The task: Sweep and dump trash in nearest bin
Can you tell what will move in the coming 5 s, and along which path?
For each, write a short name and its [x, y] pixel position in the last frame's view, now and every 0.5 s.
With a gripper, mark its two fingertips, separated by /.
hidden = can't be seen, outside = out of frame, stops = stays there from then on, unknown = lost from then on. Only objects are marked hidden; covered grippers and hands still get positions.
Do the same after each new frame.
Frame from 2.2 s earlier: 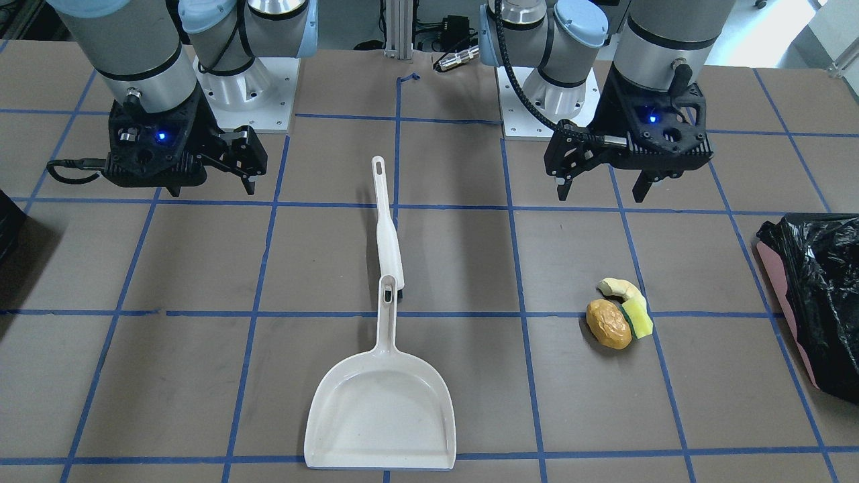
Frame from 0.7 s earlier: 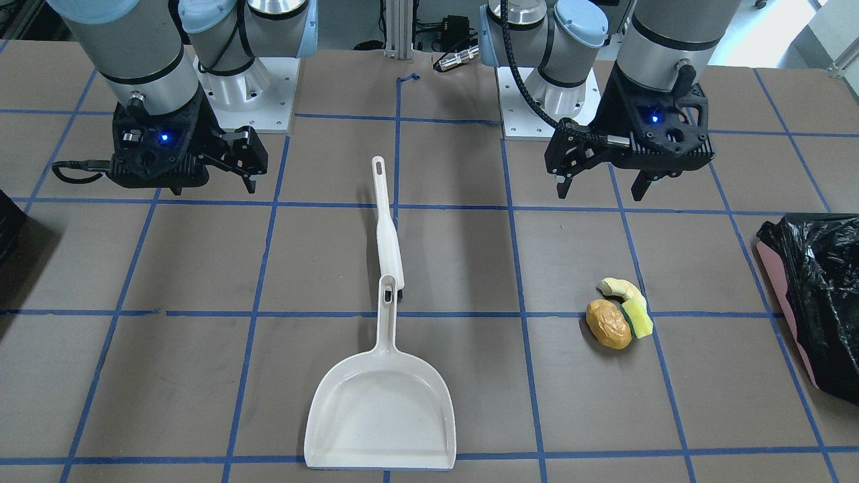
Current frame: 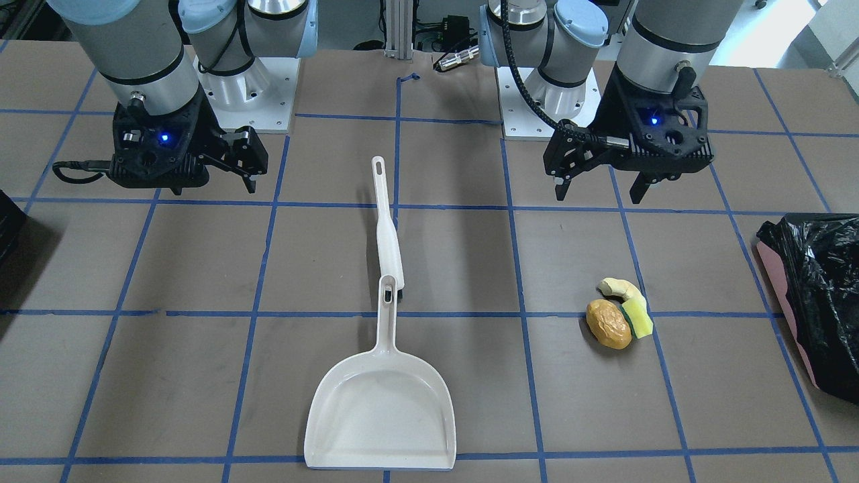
white dustpan: [381, 397] [381, 397] [381, 397] [381, 397] [381, 397] [379, 397] [370, 397] [362, 397] [359, 412] [446, 421] [579, 425]
robot's left gripper: [628, 201]/[560, 198] [626, 226]/[559, 225] [576, 275]/[513, 276] [493, 304]/[432, 300] [438, 306]/[382, 298] [417, 307]/[365, 297] [407, 306]/[359, 296] [401, 301]/[370, 295] [394, 301]/[375, 297] [453, 330]/[431, 326] [602, 321]/[579, 315]
robot's right gripper: [250, 190]/[182, 190] [256, 186]/[190, 186] [266, 136]/[202, 136] [316, 120]/[259, 121] [379, 156]/[328, 158] [392, 182]/[344, 187] [389, 200]/[346, 205] [395, 200]/[352, 206] [400, 194]/[363, 200] [391, 194]/[371, 197] [383, 195]/[378, 196]

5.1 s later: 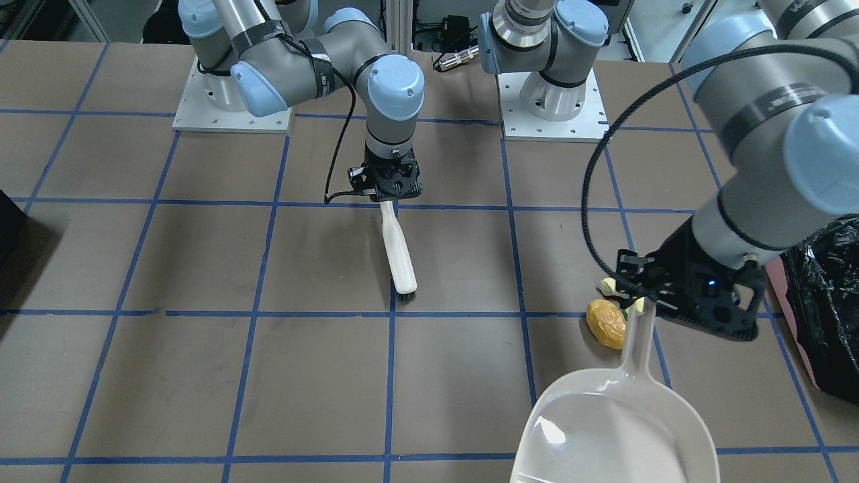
white dustpan: [617, 427] [688, 380] [737, 340] [740, 313] [740, 308] [737, 311] [731, 309] [723, 305] [713, 307] stops
white hand brush: [395, 237] [391, 238] [389, 239] [389, 240] [388, 241] [397, 241] [441, 247] [506, 260] [551, 270] [584, 281] [598, 286]
yellow-green sponge: [638, 317] [638, 317] [638, 317] [638, 317] [638, 317] [638, 317] [638, 317] [638, 317] [638, 317] [639, 325] [646, 340]
robot's left gripper: [641, 313]/[618, 305] [768, 281]/[745, 269] [830, 261]/[812, 245] [846, 273]/[832, 255] [853, 282]/[842, 265] [847, 292]/[836, 275] [839, 298]/[831, 280] [828, 301]/[821, 283] [815, 308]/[809, 290] stops
robot's right gripper: [382, 196]/[378, 197] [385, 198]/[378, 198] [402, 195]/[364, 198] [397, 198]/[370, 200] [387, 199]/[375, 200] [392, 196]/[379, 197] [438, 195]/[424, 194] [525, 218]/[512, 217] [574, 232]/[561, 231] [579, 243]/[567, 242] [595, 248]/[582, 247]

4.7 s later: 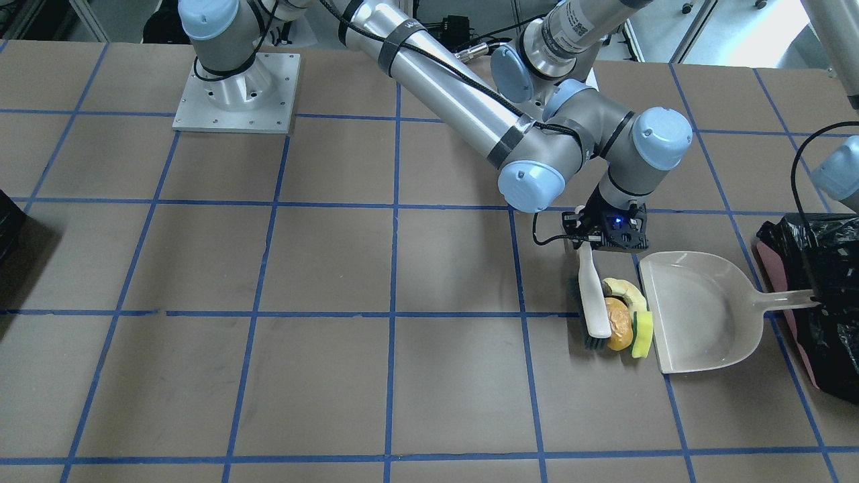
white hand brush: [591, 287] [604, 286] [619, 283] [631, 281] [631, 283] [631, 284] [630, 287] [628, 298] [626, 308] [643, 305] [671, 294]
golden-brown bread roll: [616, 323] [628, 326] [641, 328] [652, 331] [654, 336] [657, 341] [659, 345] [660, 345] [660, 345] [667, 345] [677, 346]
yellow-green sponge: [642, 334] [650, 345] [672, 348] [691, 349] [696, 350] [701, 352] [705, 353] [705, 353] [705, 353] [708, 351] [713, 348]
pale curved fruit slice: [627, 294] [635, 297] [649, 298] [661, 298] [662, 299] [663, 300] [664, 301] [664, 301] [663, 301] [669, 298] [678, 294]
robot's right gripper: [586, 247]/[574, 247] [600, 246]/[587, 246] [605, 247]/[592, 246] [634, 232]/[621, 232] [669, 221]/[655, 222] [679, 204]/[664, 205] [625, 244]/[612, 243] [617, 265]/[604, 263] [625, 266]/[612, 265] [643, 257]/[629, 256] [663, 252]/[649, 251]

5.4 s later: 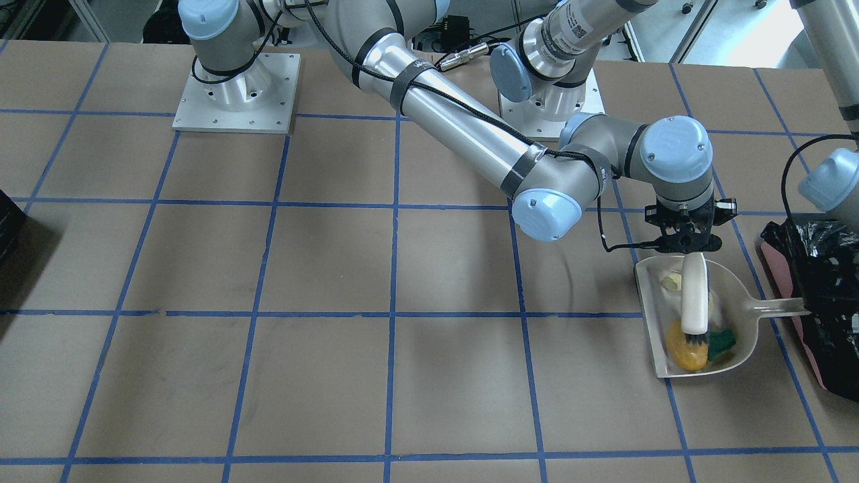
white dustpan: [706, 314] [706, 314] [699, 317] [691, 321] [729, 307] [791, 285] [852, 263] hidden hidden hidden hidden
white hand brush: [694, 286] [665, 279] [591, 271] [511, 264] [461, 254] [426, 242] [391, 229] [391, 230] stops
pale curved fruit slice: [686, 291] [693, 295] [685, 297] [675, 299] [713, 287] [777, 269] [841, 252] hidden hidden hidden hidden
robot's left gripper: [808, 318]/[803, 300] [809, 318]/[803, 300] [808, 318]/[802, 300] [794, 319]/[787, 301] [817, 306]/[806, 289] outside outside outside outside outside outside
robot's right gripper: [698, 231]/[683, 232] [670, 224]/[655, 225] [600, 228]/[585, 227] [519, 218]/[505, 217] [435, 197]/[422, 195] [396, 183]/[383, 182] [389, 182]/[376, 182] [396, 186]/[384, 186] stops

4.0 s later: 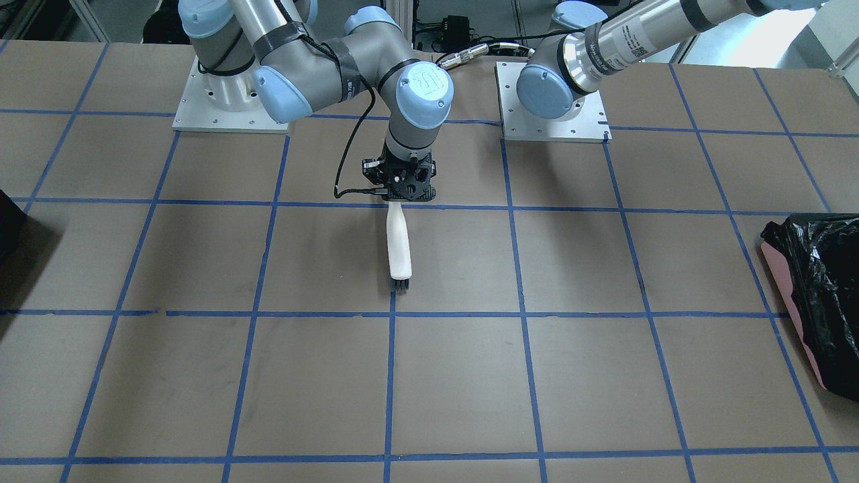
white dustpan: hidden hidden hidden hidden hidden hidden hidden hidden [835, 369] [711, 406] [595, 429]
robot's left gripper: outside outside outside outside outside outside outside outside outside [820, 322]/[790, 309] [618, 316]/[594, 309]
robot's right gripper: [398, 190]/[386, 189] [398, 191]/[386, 190] [399, 191]/[386, 191] [406, 192]/[382, 191] [424, 190]/[379, 189] [415, 196]/[363, 196] [360, 224]/[301, 230] [275, 240]/[208, 247] [250, 208]/[178, 214] [228, 158]/[153, 163] [238, 145]/[165, 154]

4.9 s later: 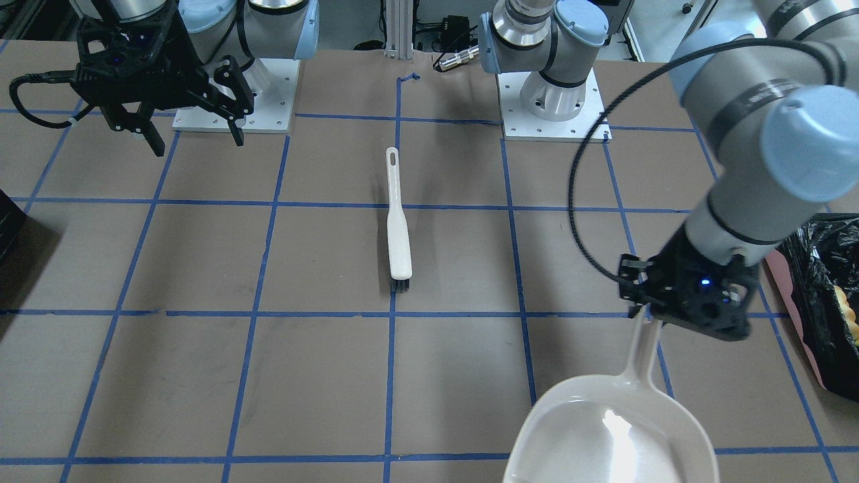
white dustpan: [615, 435] [540, 412] [465, 389] [390, 366] stops
robot's left gripper: [668, 322]/[643, 314] [512, 290]/[491, 285] [451, 270]/[431, 266] [423, 264]/[404, 259] [414, 275]/[396, 271] [413, 277]/[395, 274] [409, 273]/[391, 271] [405, 269]/[384, 267] [428, 265]/[379, 261] [529, 272]/[472, 276] [660, 219]/[596, 219]

